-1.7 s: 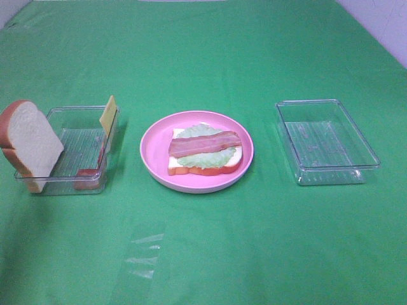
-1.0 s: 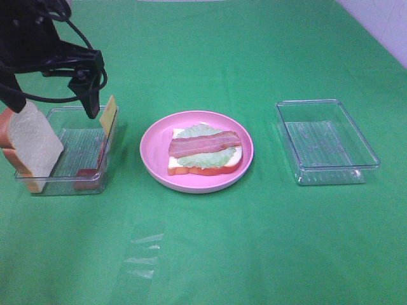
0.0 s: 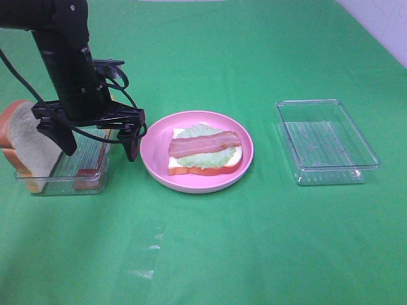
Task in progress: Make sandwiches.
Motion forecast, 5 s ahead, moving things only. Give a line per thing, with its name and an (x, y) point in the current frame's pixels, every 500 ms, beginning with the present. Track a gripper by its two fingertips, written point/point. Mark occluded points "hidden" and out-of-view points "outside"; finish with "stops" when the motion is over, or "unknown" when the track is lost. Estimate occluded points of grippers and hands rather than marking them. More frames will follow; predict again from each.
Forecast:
bacon strip: (93, 168) (93, 168) (93, 168) (93, 168) (99, 151) (149, 98) (211, 81) (237, 117) (237, 137) (224, 142) (214, 145)
black robot gripper: (70, 155)/(132, 161) (81, 157)/(123, 161) (91, 158)/(115, 160) (98, 157)/(108, 158) (102, 136)/(107, 136) (144, 83)/(149, 81) (204, 69)/(209, 66) (231, 105)/(236, 102) (229, 125)/(233, 123) (205, 131)/(210, 130) (191, 132)/(195, 131)

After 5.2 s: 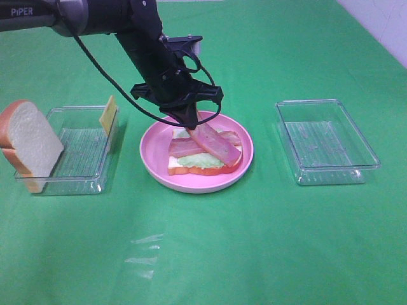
yellow cheese slice: (109, 118) (109, 118) (109, 118) (109, 118) (109, 118) (109, 118) (109, 118) (109, 118) (109, 118) (131, 105) (154, 91)
black robot gripper: (190, 130)/(195, 130) (175, 125)/(207, 130) (163, 112)/(210, 119) (145, 73)/(201, 80) (110, 59)/(170, 66) (63, 84)/(124, 89) (74, 98)/(119, 101) (88, 111)/(117, 113) (99, 120)/(114, 121) (123, 105)/(135, 105) (148, 90)/(156, 90)

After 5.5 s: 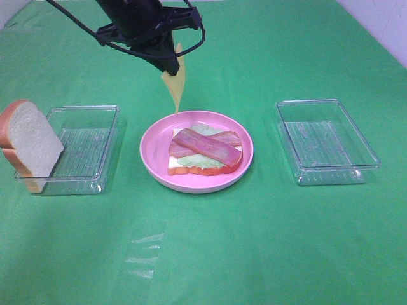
yellow cheese slice: (175, 78) (236, 104) (233, 123) (225, 139) (207, 132) (201, 133) (196, 140) stops
black robot gripper: (171, 76)/(176, 75) (233, 101)/(238, 99) (224, 120)/(229, 118) (210, 136)/(215, 135) (191, 128)/(195, 127) (184, 127)/(192, 128) (140, 115)/(193, 127) (100, 59)/(163, 69) (39, 52)/(74, 61) (0, 81)/(22, 86) (0, 111)/(35, 114)

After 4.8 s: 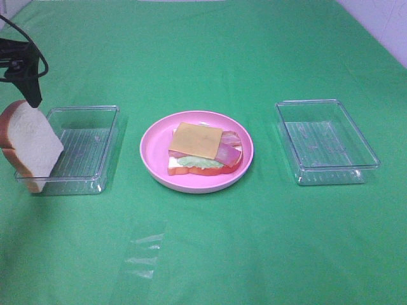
white bread slice: (30, 145) (30, 145) (30, 145) (29, 145) (28, 131) (26, 104) (55, 63) (126, 46) (187, 86) (214, 114) (209, 124)
black robot gripper: (0, 105)/(36, 108) (1, 121)/(33, 124) (2, 136)/(31, 139) (6, 147)/(28, 149) (9, 134)/(26, 135) (7, 109)/(23, 109) (36, 70)/(49, 65) (109, 54)/(120, 44) (173, 99)/(184, 88) (201, 128)/(213, 117) (181, 129)/(203, 118)

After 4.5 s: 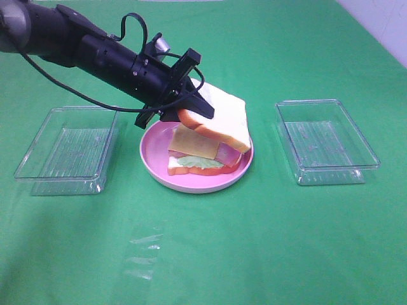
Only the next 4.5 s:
white bread slice: (214, 115) (209, 125) (203, 134) (199, 142) stops
black robot gripper: (202, 129)/(213, 118) (179, 129)/(203, 118) (157, 129)/(193, 117) (124, 116)/(171, 107) (46, 83)/(82, 87) (0, 92)/(18, 96) outside outside outside outside

